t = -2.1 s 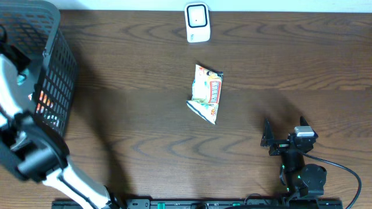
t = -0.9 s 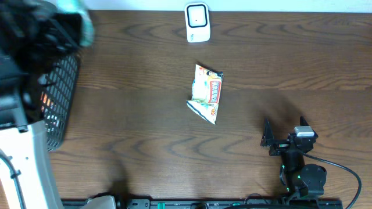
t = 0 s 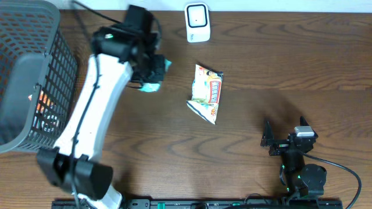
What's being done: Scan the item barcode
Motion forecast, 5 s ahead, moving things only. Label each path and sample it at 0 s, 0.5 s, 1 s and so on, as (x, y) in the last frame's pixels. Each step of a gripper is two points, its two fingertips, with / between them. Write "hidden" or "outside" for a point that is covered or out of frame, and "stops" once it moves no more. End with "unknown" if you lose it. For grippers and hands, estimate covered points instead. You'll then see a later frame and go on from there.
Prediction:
teal wipes packet: (154, 75) (166, 85) (170, 99) (173, 108) stops
robot's left gripper: (154, 76)/(156, 76) (165, 86)/(167, 86) (164, 89)/(169, 90) (159, 87)/(181, 89) (106, 35)/(134, 30) (6, 28)/(37, 7) outside outside outside outside outside

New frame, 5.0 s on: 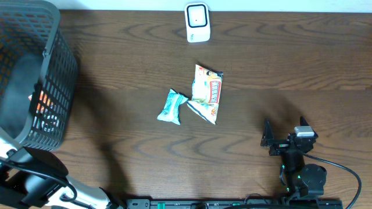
small teal tissue pack: hidden hidden hidden hidden hidden hidden (14, 80) (28, 27) (100, 20) (164, 46) (179, 71)
robot's left gripper: outside outside (1, 116)/(25, 95) (17, 125)/(40, 109) (25, 125)/(38, 117) (30, 122)/(32, 121) (0, 69)/(2, 67) outside (107, 9)/(108, 8) (161, 44)/(163, 43) (178, 68)/(179, 68)

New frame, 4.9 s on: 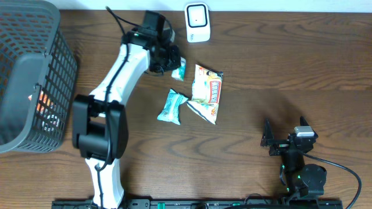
small teal tissue pack: (179, 69) (178, 78) stops
robot's left gripper: (176, 65)/(178, 64) (172, 74)/(185, 71) (141, 36)/(155, 31) (11, 11)/outside outside outside/(18, 67) (1, 89)/(21, 66) (10, 91)/(33, 74) (34, 103)/(53, 91) (39, 106)/(47, 102) (38, 103)/(40, 102)

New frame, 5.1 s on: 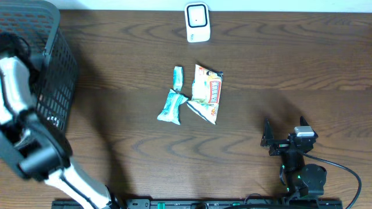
small orange pack: hidden hidden hidden (156, 51) (159, 74) (165, 84) stops
robot's left gripper: (30, 96)/(32, 94) outside (53, 7)/(55, 5) (148, 47)/(150, 46) (156, 73)/(161, 72) (149, 73)/(166, 71) (58, 12)/(80, 2) outside/(9, 48) (15, 106)/(32, 79) (34, 128)/(46, 102) (45, 136)/(54, 111)

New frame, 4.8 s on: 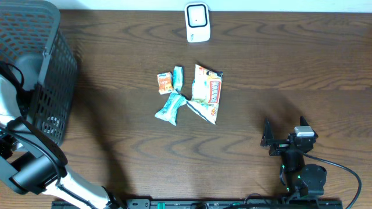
dark square box with white circle: (51, 124) hidden hidden hidden hidden hidden hidden (142, 81) (143, 85) stops
robot's left gripper: (40, 133)/(50, 107) (47, 137)/(55, 112) (51, 134)/(56, 118) (39, 121)/(43, 105) outside (94, 26)/(110, 16) (125, 62)/(143, 62) (133, 82)/(150, 83) (131, 88)/(156, 88) (94, 64)/(128, 55) (39, 100)/(68, 73)

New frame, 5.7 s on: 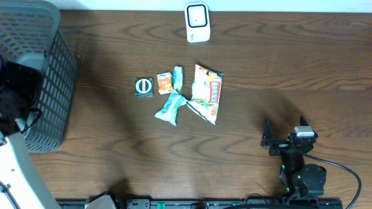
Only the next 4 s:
robot's right gripper: (268, 119)/(299, 118) (268, 119)/(299, 118) (268, 119)/(299, 118) (268, 119)/(299, 118) (267, 119)/(299, 117) (256, 123)/(280, 112) (273, 130)/(301, 110) (253, 84)/(281, 72) (216, 87)/(237, 79)

